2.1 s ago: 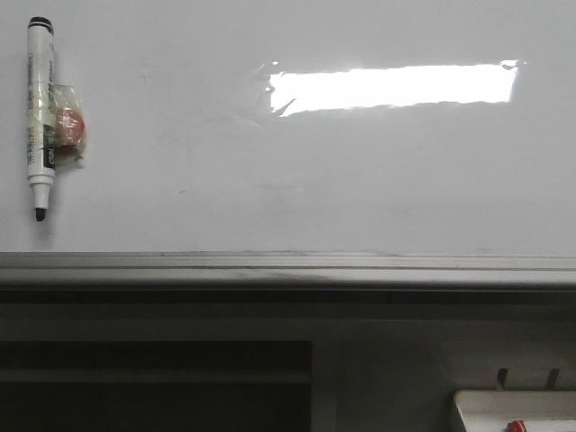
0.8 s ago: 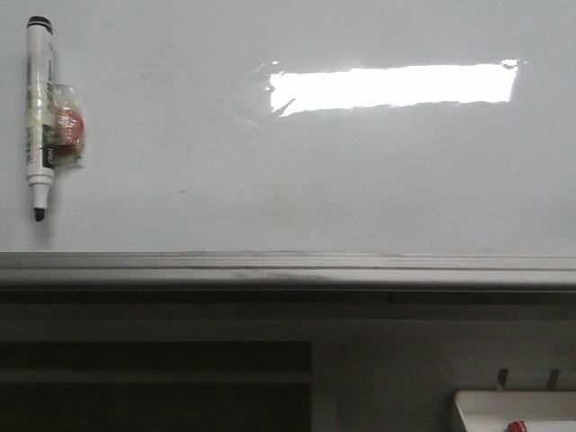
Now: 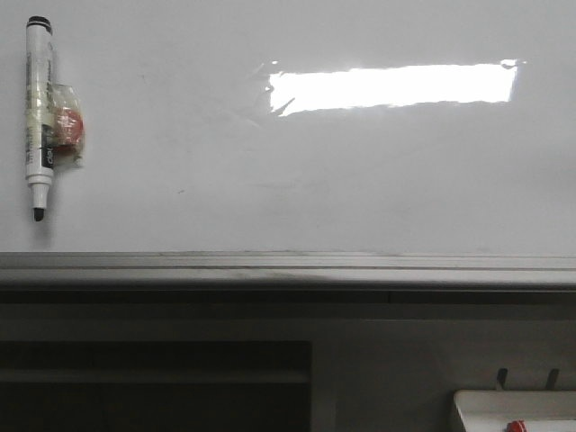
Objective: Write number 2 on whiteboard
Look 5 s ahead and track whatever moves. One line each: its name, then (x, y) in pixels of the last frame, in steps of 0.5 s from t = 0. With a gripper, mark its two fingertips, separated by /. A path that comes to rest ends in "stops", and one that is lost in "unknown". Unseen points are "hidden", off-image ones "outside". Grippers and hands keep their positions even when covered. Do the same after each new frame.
white marker with taped red magnet: (47, 119) (47, 119) (47, 119) (47, 119) (47, 119) (47, 119) (47, 119) (82, 113) (172, 134) (229, 157) (206, 158)
left gripper: outside outside outside outside outside (49, 166)/(0, 180) (76, 167)/(36, 179) (100, 175)/(75, 175) (160, 219)/(139, 202) (180, 265)/(163, 225) (137, 272)/(127, 221)

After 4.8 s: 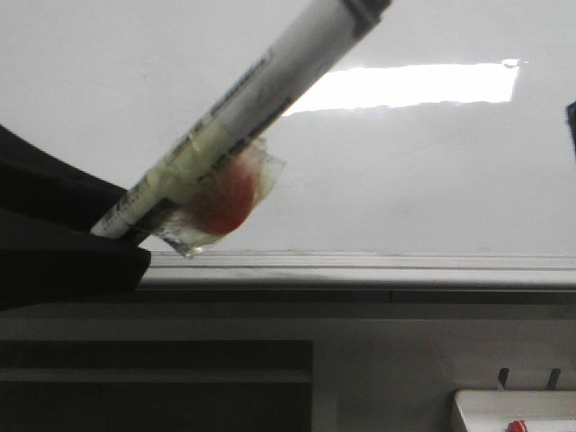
white marker with taped red magnet: (212, 155) (198, 164) (193, 144) (188, 123) (218, 67) (237, 22) (243, 17) (256, 38) (307, 28) (270, 153) (318, 187)
left gripper: (140, 270)/(130, 218) (131, 274)/(122, 225) (106, 223)/(87, 159) (81, 172)/(52, 92) outside outside outside outside outside outside outside
right gripper: (572, 128)/(574, 95) (289, 146)/(306, 90) (260, 112)/(278, 78) (232, 78)/(250, 66) (252, 32)/(269, 31) (263, 0)/(283, 0) (268, 0)/(285, 0) (276, 14)/(292, 12) (333, 3)/(348, 3) (297, 130)/(311, 124) (351, 166)/(366, 159)

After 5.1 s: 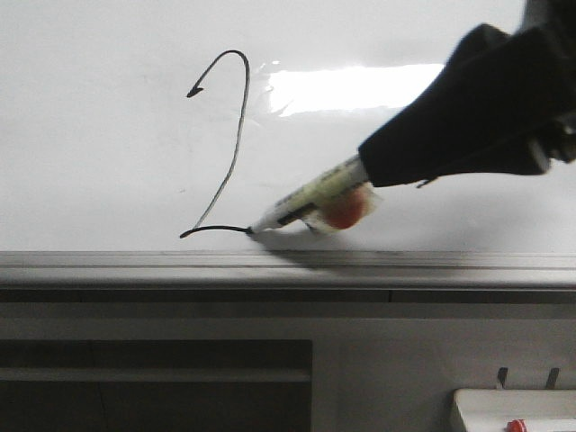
white marker with taped red magnet: (333, 187) (340, 167) (266, 111) (184, 103) (183, 104) (164, 99) (92, 87) (86, 116) (97, 101) (99, 95) (97, 95)
left gripper: outside outside (112, 117)/(83, 63) (182, 184)/(154, 120) (174, 188)/(141, 133) (155, 181)/(121, 141) (107, 149)/(80, 141) (111, 165)/(85, 175) (129, 142)/(94, 159) (143, 125)/(90, 148) (147, 118)/(81, 137)
right gripper: (368, 166)/(383, 160) (389, 138)/(404, 132) (324, 59)/(341, 54) (237, 51)/(256, 46) (238, 45)/(257, 39) (239, 40)/(257, 34) outside outside outside outside outside

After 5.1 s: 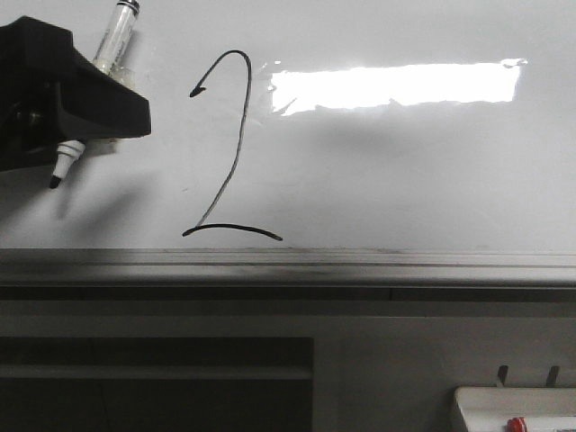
left gripper: (148, 117)/(79, 135) (80, 82)/(32, 108) outside outside outside outside outside outside outside outside outside

